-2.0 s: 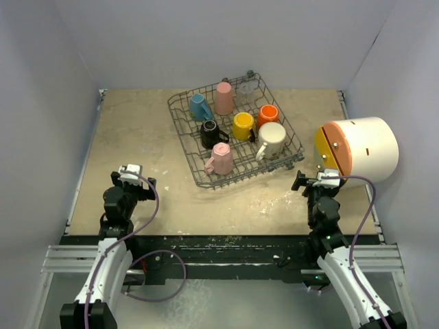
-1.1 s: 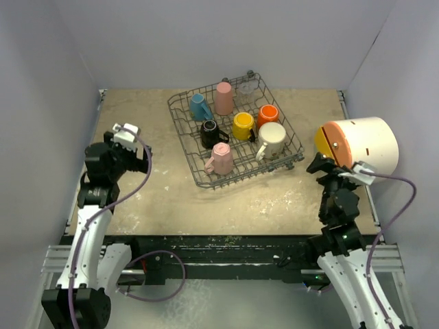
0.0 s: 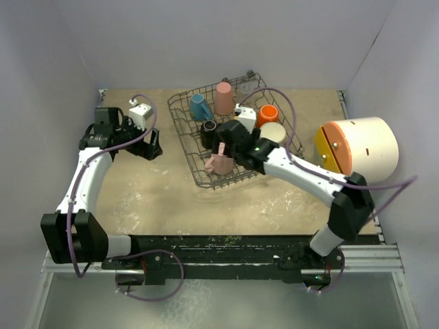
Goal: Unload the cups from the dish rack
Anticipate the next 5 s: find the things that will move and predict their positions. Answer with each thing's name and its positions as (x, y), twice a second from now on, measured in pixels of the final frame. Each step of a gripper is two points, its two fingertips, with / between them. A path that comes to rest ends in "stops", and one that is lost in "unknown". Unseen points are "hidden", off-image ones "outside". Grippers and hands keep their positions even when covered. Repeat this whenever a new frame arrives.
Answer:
pink faceted mug: (221, 159) hidden hidden hidden hidden hidden (199, 137) (188, 148) (178, 153) (174, 153) (171, 153)
robot's left gripper: (144, 143)/(163, 152) (135, 153)/(155, 162) (130, 157)/(150, 165) (129, 158)/(150, 166) (129, 157)/(149, 165) (129, 157)/(149, 165) (136, 155)/(154, 170) (148, 150)/(161, 176) (150, 149)/(163, 176) (150, 146)/(162, 170) (152, 144)/(158, 154)
robot's right gripper: (218, 144)/(243, 148) (206, 158)/(226, 165) (203, 160)/(217, 166) (222, 164)/(229, 168) (222, 165)/(228, 167) (225, 162)/(228, 163) (215, 138)/(219, 138) (192, 158)/(195, 158) (183, 163)/(184, 164) (183, 162)/(183, 164) (176, 166)/(176, 169)

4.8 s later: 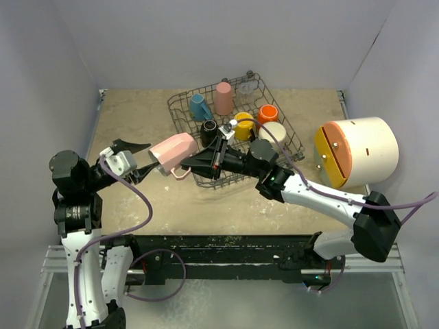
pink faceted mug: (174, 154) (167, 153) (151, 146) (138, 137) (141, 123) (141, 121) stops
cream floral mug with green interior: (271, 140) (271, 140) (271, 140) (271, 140) (271, 140) (271, 140) (271, 140) hidden hidden (246, 137) (215, 141)
robot's left gripper: (151, 144)/(160, 160) (153, 143)/(155, 146) (135, 136)/(137, 137) (126, 135)/(128, 135) (132, 120)/(133, 121) (129, 115)/(136, 117) (112, 95)/(134, 103) (109, 102)/(134, 113) (122, 139)/(143, 151) (137, 140)/(154, 158) (150, 145)/(164, 168)
robot's right gripper: (182, 163)/(182, 165) (171, 162)/(171, 164) (204, 129)/(214, 139) (240, 136)/(261, 142) (256, 141)/(279, 147) (258, 146)/(276, 151) (260, 148)/(273, 151) (264, 151)/(265, 151) (263, 148)/(265, 149) (254, 131)/(257, 132) (225, 146)/(227, 147)

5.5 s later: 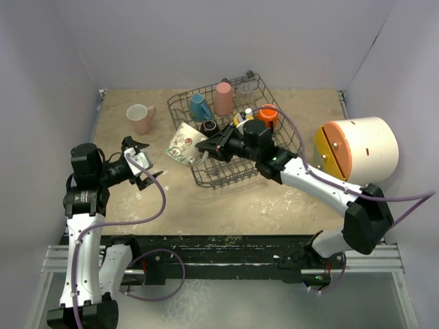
cream floral mug with green interior: (187, 145) (188, 149) (189, 150) (184, 132) (172, 121) (168, 113) (170, 115) (176, 128) (172, 145) (153, 154) (128, 148)
robot's left gripper: (150, 145)/(163, 170) (149, 143)/(159, 161) (148, 143)/(159, 164) (157, 150)/(168, 173) (159, 124)/(174, 143) (148, 114)/(164, 127) (154, 116)/(158, 119) (159, 123)/(159, 124) (156, 137)/(156, 137) (145, 160)/(145, 160) (118, 139)/(118, 139)
robot's right gripper: (197, 145)/(199, 147) (184, 145)/(184, 147) (182, 147)/(182, 148) (181, 124)/(181, 126) (163, 111)/(163, 113) (160, 105)/(159, 106) (165, 102)/(164, 103) (176, 113)/(175, 115) (183, 134)/(183, 143) (204, 139)/(206, 148) (220, 140)/(226, 147)

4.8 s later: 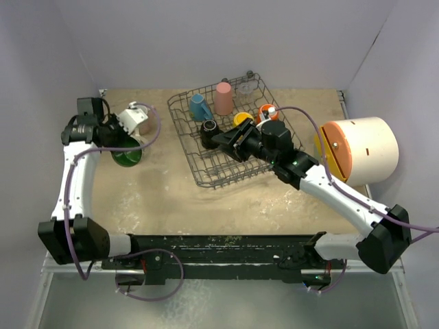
cream floral mug with green interior: (129, 149) (126, 146) (122, 139) stops
black mug: (212, 134) (212, 134) (212, 134) (212, 134) (212, 134) (212, 134) (212, 134) (209, 133) (207, 129) (195, 128) (184, 135)
robot's left gripper: (121, 141)/(121, 141) (113, 141)/(113, 141) (112, 131)/(112, 131) (101, 123)/(116, 131) (98, 112)/(118, 123) (101, 113)/(123, 126) (107, 117)/(129, 129) (110, 119)/(131, 131) (128, 140)/(144, 158) (135, 133)/(146, 158) (143, 131)/(153, 158)
robot's right gripper: (214, 137)/(220, 146) (229, 142)/(239, 149) (235, 131)/(250, 137) (221, 133)/(237, 131) (216, 133)/(230, 127) (214, 140)/(225, 132) (217, 144)/(222, 140) (216, 144)/(218, 142) (214, 136)/(216, 135) (198, 144)/(200, 143) (185, 149)/(185, 150)

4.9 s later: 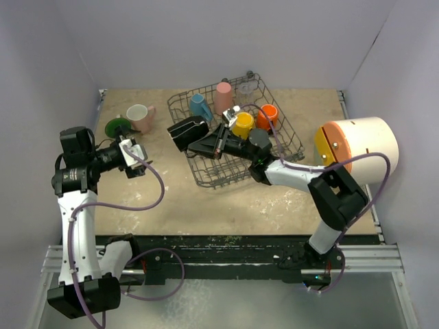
black mug: (188, 134) (170, 141) (165, 140) (159, 139) (146, 148) (150, 144) (154, 142) stops
robot's left gripper: (141, 132)/(152, 159) (146, 127)/(155, 147) (151, 129)/(155, 137) (146, 128)/(147, 129) (135, 144)/(136, 144) (143, 140)/(143, 140) (146, 137)/(148, 139) (144, 126)/(151, 132) (132, 99)/(152, 114) (134, 116)/(153, 132) (136, 119)/(154, 135)
robot's right gripper: (188, 147)/(188, 148) (174, 154)/(173, 155) (166, 154)/(165, 156) (179, 144)/(171, 156) (215, 123)/(229, 131) (235, 131)/(257, 136) (237, 134)/(259, 138) (240, 134)/(263, 136) (240, 133)/(261, 132) (240, 135)/(257, 131) (245, 137)/(250, 135)

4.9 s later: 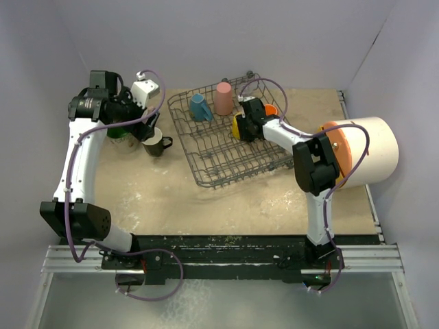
yellow mug with black handle: (243, 126) (243, 126) (242, 99) (216, 123) (188, 137) (175, 143) (163, 150) (151, 158) (127, 166) (117, 168) (117, 167)
robot's left gripper: (135, 119)/(154, 134) (134, 120)/(153, 136) (138, 131)/(154, 149) (154, 126)/(165, 148) (159, 121)/(170, 144) (164, 125)/(170, 137) (164, 127)/(164, 127) (149, 145)/(150, 145) (111, 161)/(111, 161) (109, 163)/(109, 163) (104, 160)/(108, 163)
robot's right gripper: (243, 137)/(252, 135) (247, 135)/(249, 135) (245, 113)/(248, 113) (216, 138)/(218, 139) (189, 150)/(189, 152) (178, 158)/(178, 160) (174, 151)/(171, 156) (200, 141)/(198, 154) (219, 131)/(236, 138) (235, 137)/(255, 142) (255, 129)/(276, 136)

